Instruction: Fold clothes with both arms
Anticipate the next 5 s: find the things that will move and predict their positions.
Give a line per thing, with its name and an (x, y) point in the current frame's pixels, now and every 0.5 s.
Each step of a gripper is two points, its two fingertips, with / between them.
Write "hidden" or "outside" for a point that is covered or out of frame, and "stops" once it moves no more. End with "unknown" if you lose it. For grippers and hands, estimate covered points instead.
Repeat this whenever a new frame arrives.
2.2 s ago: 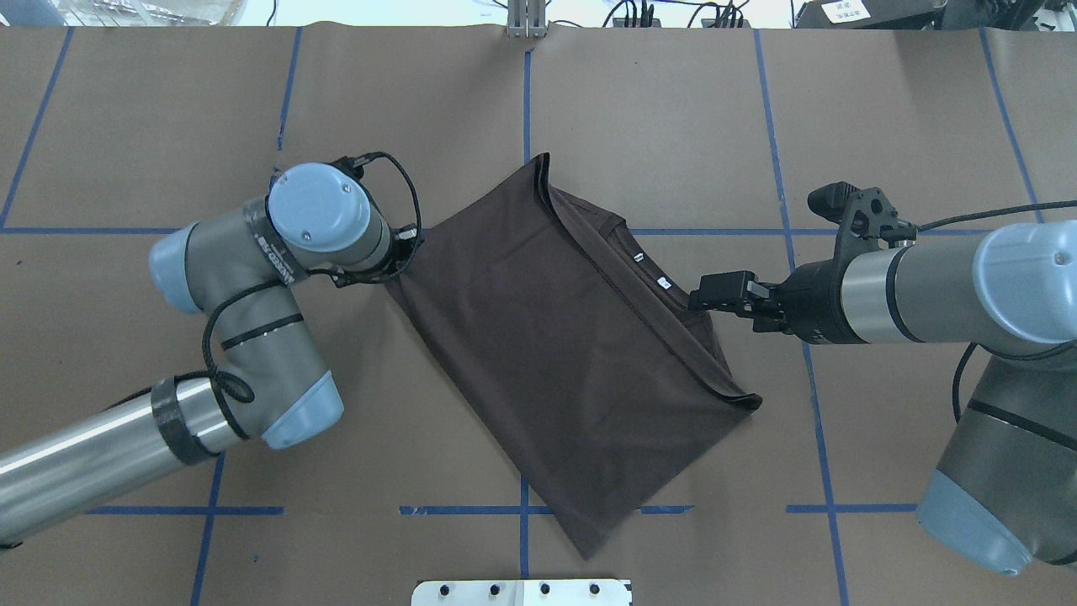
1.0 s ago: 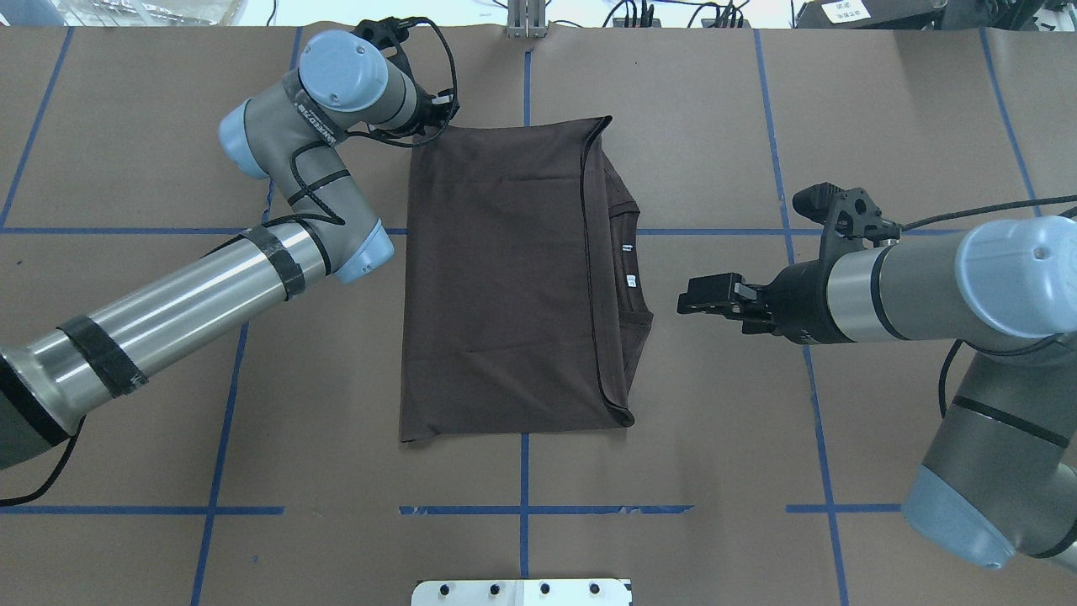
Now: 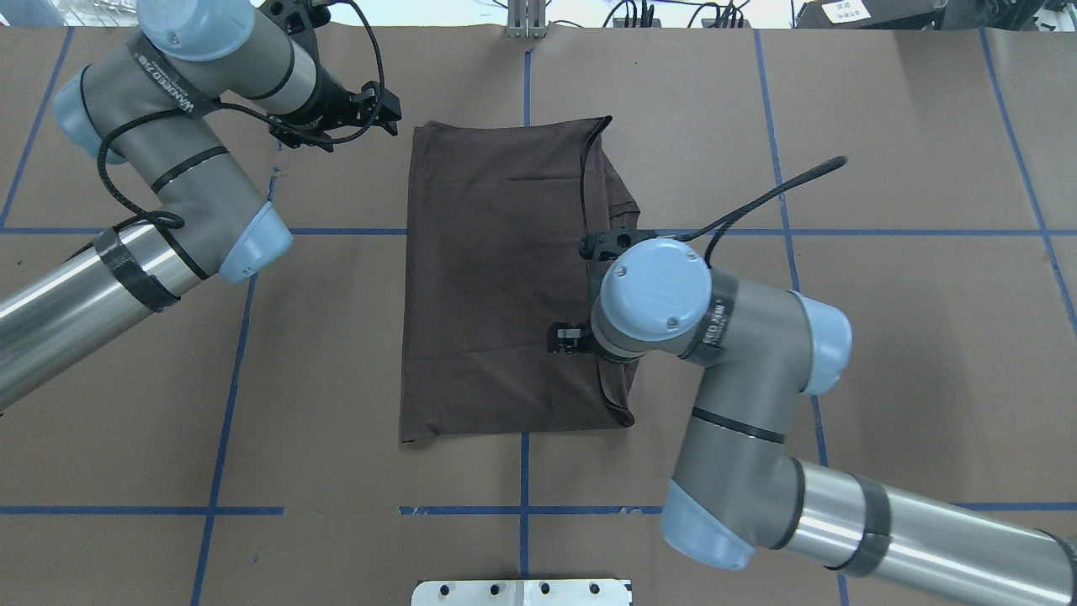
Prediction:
robot's left gripper: (336, 145)/(395, 130) (329, 149)/(389, 135) (331, 153)/(390, 139) (335, 159)/(393, 145) (338, 163)/(397, 149) stops
robot's right gripper: (576, 346)/(642, 344) (569, 377)/(632, 370) (593, 395)/(655, 383) (605, 395)/(667, 382) (633, 389)/(695, 377) (665, 390)/(730, 377) (608, 363)/(673, 349) (592, 362)/(653, 349) (601, 379)/(663, 368) (600, 389)/(662, 378) (606, 392)/(668, 381)

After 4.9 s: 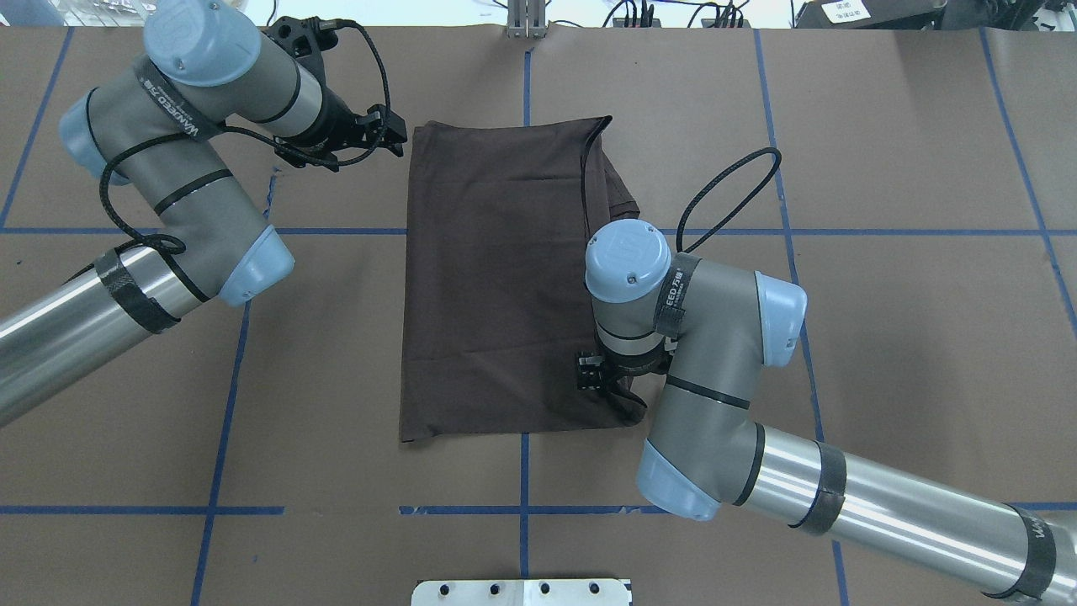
robot's left gripper: (341, 165)/(399, 152) (342, 165)/(400, 152) (343, 165)/(402, 152) (346, 165)/(404, 152) (358, 220)/(416, 197) (379, 362)/(433, 324) (399, 435)/(448, 395) (393, 442)/(438, 407) (408, 430)/(422, 419) (415, 423)/(417, 422) (417, 415)/(418, 414)
robot's right gripper: (605, 392)/(666, 381) (619, 389)/(681, 379) (655, 384)/(718, 374) (652, 362)/(718, 353) (599, 309)/(665, 307) (595, 302)/(661, 309) (601, 306)/(666, 313) (601, 305)/(666, 313) (601, 305)/(667, 312) (601, 304)/(667, 312) (608, 321)/(673, 333)

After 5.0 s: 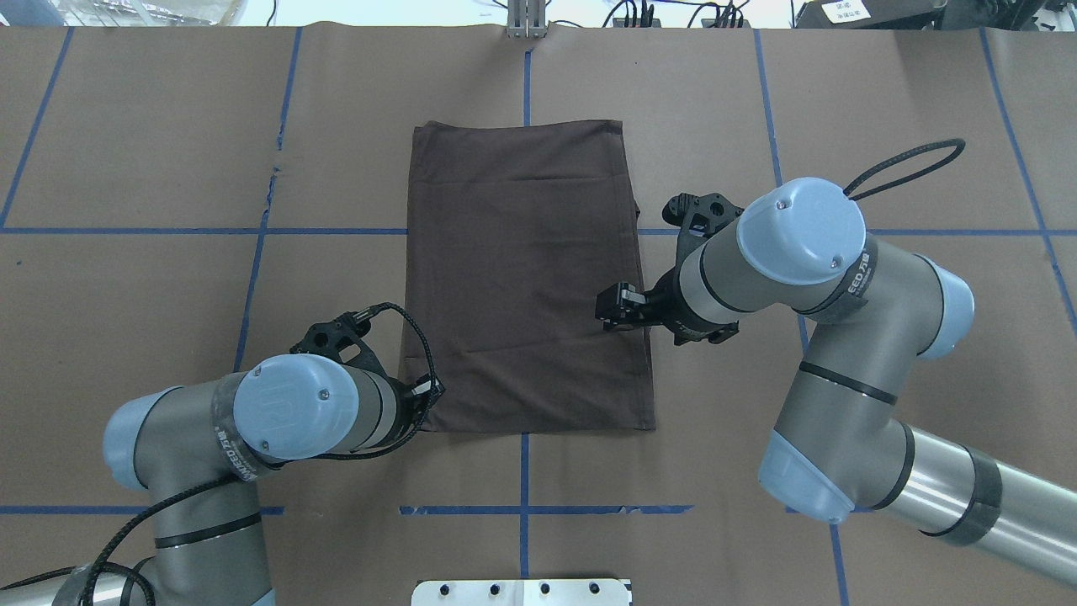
robot's left gripper: (416, 414)/(418, 413) (413, 402)/(415, 401) (415, 399)/(417, 398) stops
robot's right gripper: (607, 325)/(672, 338) (593, 372)/(655, 399) (598, 403)/(658, 429) (598, 403)/(658, 428) (595, 401)/(654, 426) (591, 397)/(651, 422) (595, 398)/(653, 422) (602, 400)/(660, 425) (606, 405)/(651, 424) (604, 407)/(646, 424) (610, 407)/(628, 414)

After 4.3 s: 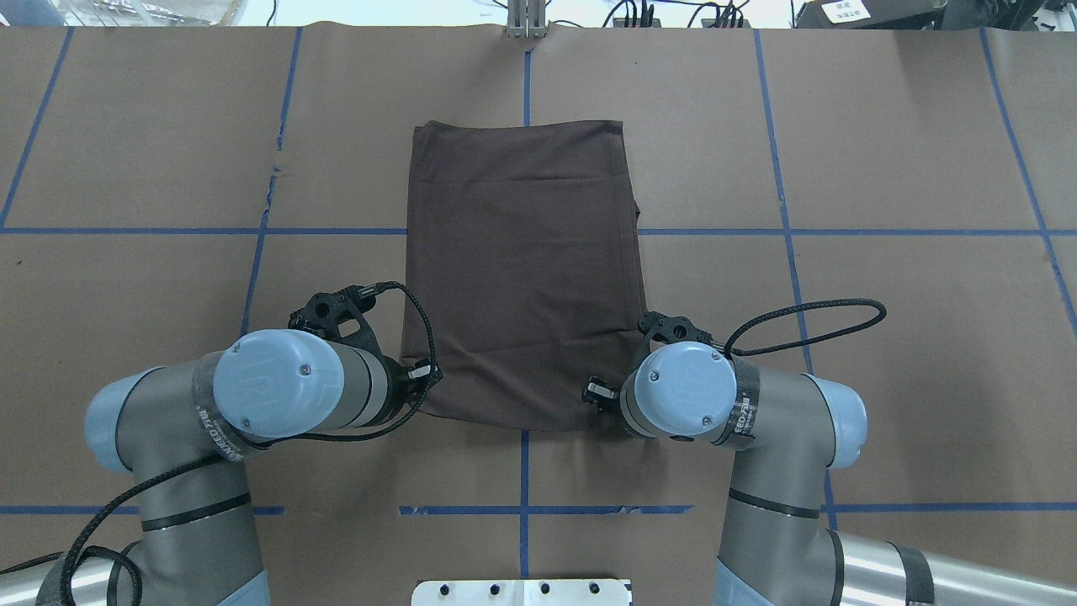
dark brown T-shirt: (525, 278) (524, 278) (523, 278) (520, 281) (506, 357) (500, 348) (496, 316) (493, 293) stops
robot's left gripper: (413, 393)/(414, 392) (412, 392)/(414, 391) (413, 392)/(415, 391) (416, 398)/(417, 397) (405, 490)/(407, 489) (396, 448)/(398, 448) (387, 300)/(388, 299) (370, 188)/(392, 178) (333, 153)/(387, 133) (297, 145)/(354, 125) (281, 142)/(341, 124)
robot's right gripper: (605, 406)/(649, 424) (609, 409)/(634, 419) (608, 399)/(611, 401) (605, 397)/(607, 398) (624, 454)/(627, 455) (602, 381)/(605, 382) (576, 259)/(578, 260) (576, 184)/(602, 195) (585, 147)/(641, 166) (548, 185)/(609, 192) (529, 306)/(588, 292)

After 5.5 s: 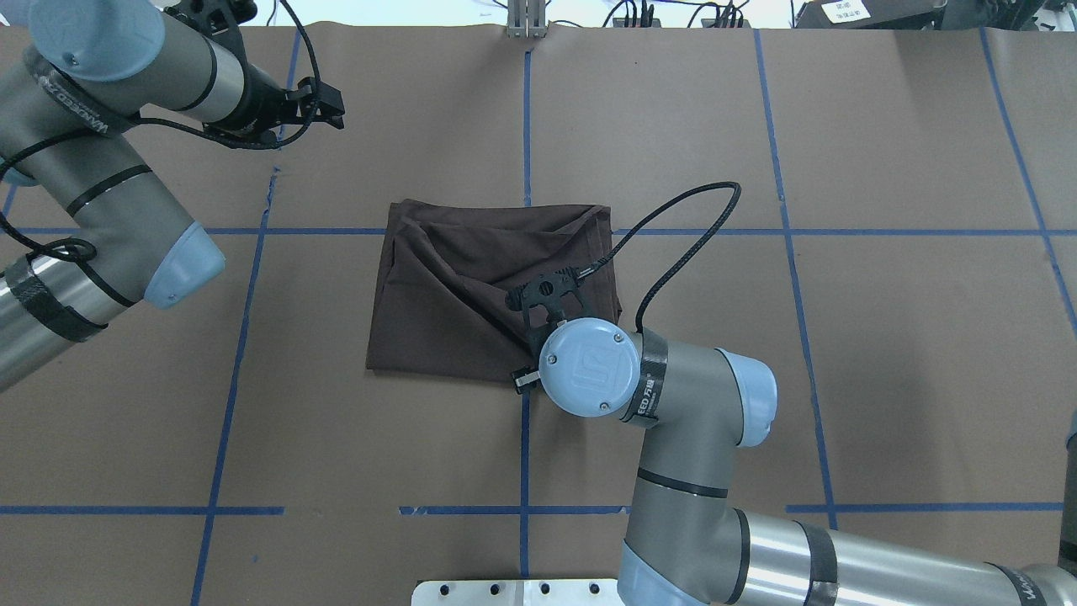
dark brown T-shirt: (493, 293) (493, 293) (493, 293) (493, 293) (493, 293) (496, 288) (502, 279) (508, 269) stops
robot's left gripper: (280, 141)/(340, 124) (280, 141)/(340, 124) (279, 143)/(338, 125) (278, 144)/(338, 126) (277, 143)/(337, 125) (278, 144)/(338, 126) (278, 144)/(338, 126) (279, 144)/(339, 126) (276, 141)/(336, 123) (212, 101)/(276, 91) outside/(25, 58)
robot's right gripper: (543, 368)/(582, 352) (553, 351)/(573, 341) (546, 343)/(565, 334) (546, 348)/(566, 338) (549, 349)/(556, 345) (552, 342)/(554, 341) (575, 262)/(576, 261) (577, 205)/(579, 205) (580, 179)/(609, 168) (691, 140)/(747, 116) (980, 147)/(1046, 115)

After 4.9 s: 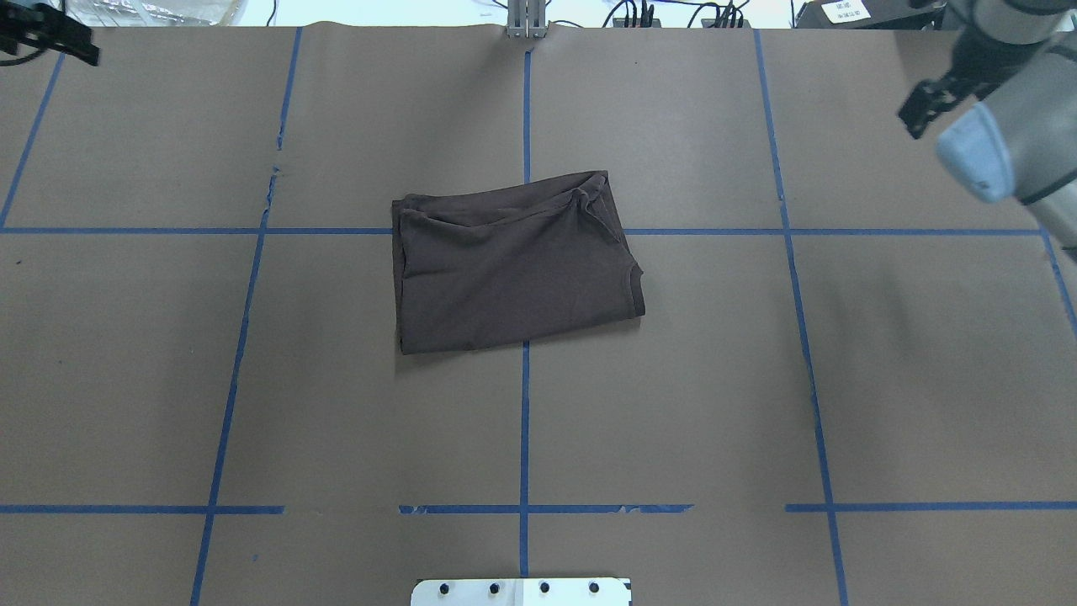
robot's left gripper: (14, 49)/(88, 60) outside outside outside outside outside outside outside stops
robot's right gripper: (917, 136)/(980, 105) outside outside outside outside outside outside outside stops

